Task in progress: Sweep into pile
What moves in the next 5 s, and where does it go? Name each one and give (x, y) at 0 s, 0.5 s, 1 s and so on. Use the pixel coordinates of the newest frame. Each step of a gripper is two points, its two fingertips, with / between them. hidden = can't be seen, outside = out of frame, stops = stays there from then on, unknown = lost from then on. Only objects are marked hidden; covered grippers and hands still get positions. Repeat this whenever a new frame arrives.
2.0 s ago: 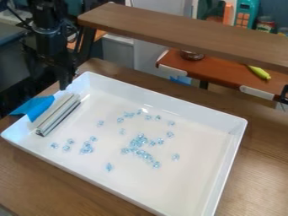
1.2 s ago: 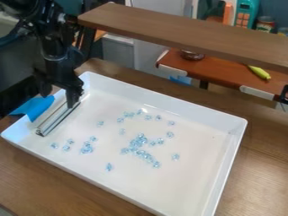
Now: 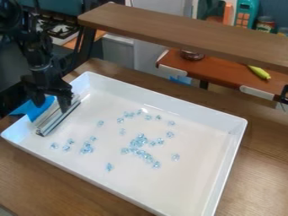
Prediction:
silver metal bar: (58, 115) (58, 115) (58, 115) (58, 115) (62, 118) (72, 127) (82, 136) (97, 144) (133, 154) (169, 164) (166, 144)
light blue glass beads: (127, 142) (127, 142) (127, 141) (127, 141) (127, 142) (128, 143) (129, 144) (133, 146) (146, 152) (160, 158) (162, 160)
black robot gripper: (39, 106)/(64, 113) (40, 110)/(65, 116) (40, 115)/(61, 121) (41, 120)/(57, 126) (45, 127)/(59, 133) (55, 135)/(68, 142) (65, 144)/(78, 151) (80, 153)/(94, 160) (117, 165)/(131, 172) (155, 178)/(169, 185) (148, 156)/(163, 164)

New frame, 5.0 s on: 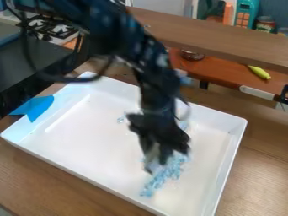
silver metal bar: (166, 144) (117, 110) (94, 103) (94, 110) (107, 113) (128, 118) (146, 132) (164, 145) (182, 159) (173, 146) (147, 129)
light blue glass beads: (162, 160) (162, 160) (162, 160) (162, 160) (162, 160) (165, 161) (172, 166) (178, 170) (184, 175) (188, 181) (189, 182)
black robot gripper: (148, 156)/(163, 164) (100, 121)/(112, 128) (77, 111)/(87, 118) (77, 116)/(87, 123) (90, 119)/(99, 127) (111, 125)/(120, 132) (128, 139)/(138, 147) (145, 153)/(155, 162) (162, 167)/(172, 176) (153, 154)/(164, 163) (126, 136)/(137, 146)

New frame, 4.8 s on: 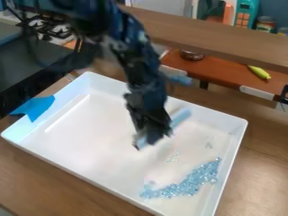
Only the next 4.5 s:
silver metal bar: (161, 129) (133, 132) (133, 145) (133, 159) (153, 172) (149, 156) (115, 119) (89, 106) (77, 110) (65, 115)
black robot gripper: (141, 135)/(152, 145) (112, 141)/(123, 150) (113, 156)/(126, 165) (115, 172)/(128, 180) (135, 184)/(151, 192) (131, 168)/(147, 175) (97, 129)/(112, 136) (70, 113)/(85, 119) (58, 117)/(73, 121) (45, 120)/(62, 122)

